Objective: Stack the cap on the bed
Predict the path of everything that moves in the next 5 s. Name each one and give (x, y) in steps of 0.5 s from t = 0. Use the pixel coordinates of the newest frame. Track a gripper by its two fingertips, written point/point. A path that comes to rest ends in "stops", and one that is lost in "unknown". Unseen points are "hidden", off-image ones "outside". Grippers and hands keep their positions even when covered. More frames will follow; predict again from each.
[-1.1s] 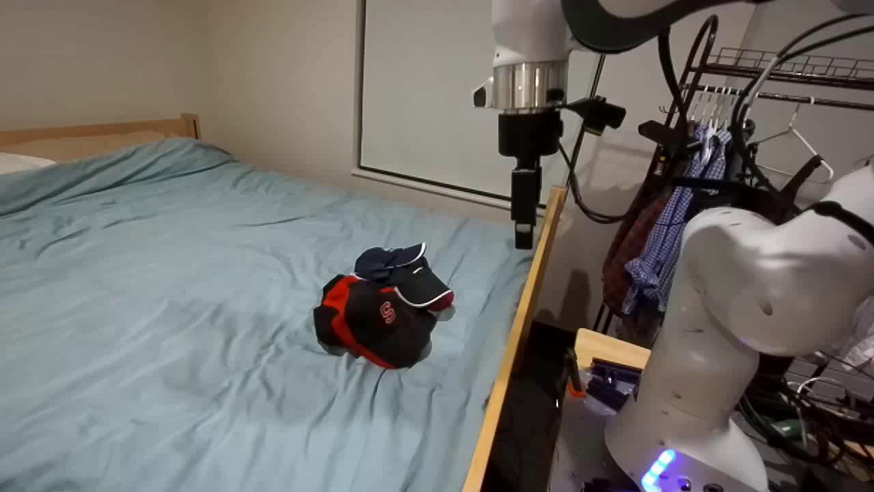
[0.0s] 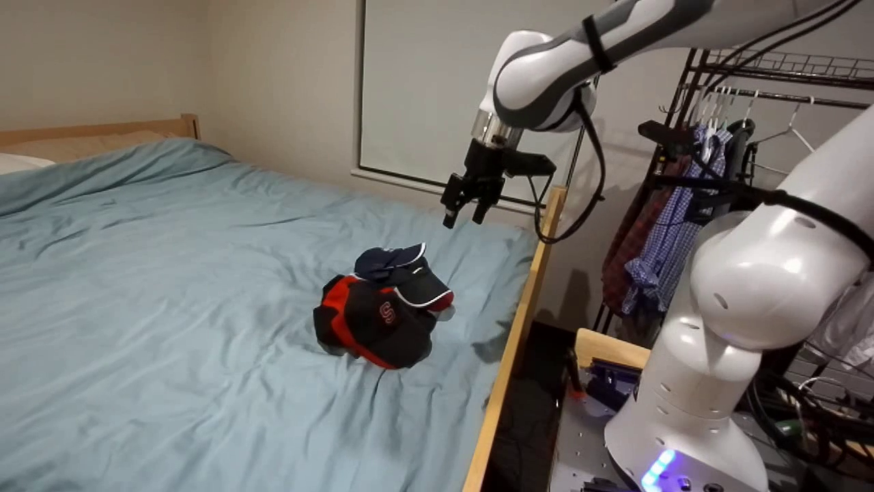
gripper: (476, 223)/(449, 227) (449, 231)/(418, 228) (451, 242)/(418, 235) (439, 252)/(410, 239) (424, 256)/(402, 243) (410, 251)/(400, 245) (398, 221)/(396, 220) (404, 227)/(401, 225) (418, 259)/(416, 257) (429, 276)/(422, 272) (423, 282)/(401, 268)

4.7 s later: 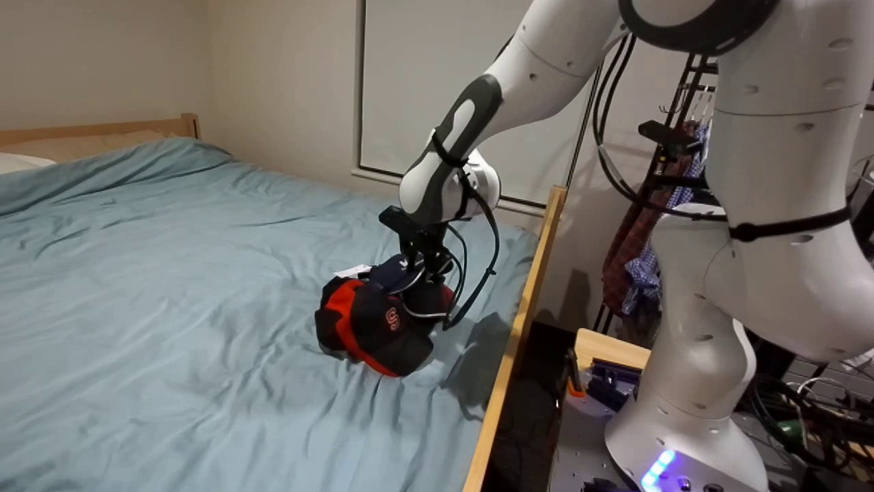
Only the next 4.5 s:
navy blue cap: (397, 275) (403, 274) (405, 273) (406, 274) (411, 283) stops
gripper: (425, 281)/(411, 271) (430, 282)/(398, 266) (440, 252)/(408, 233) (427, 259)/(397, 239) (437, 287)/(407, 271) (433, 278)/(402, 262) (429, 225)/(395, 214) (417, 180)/(382, 168) (422, 195)/(386, 185) (449, 206)/(416, 210)

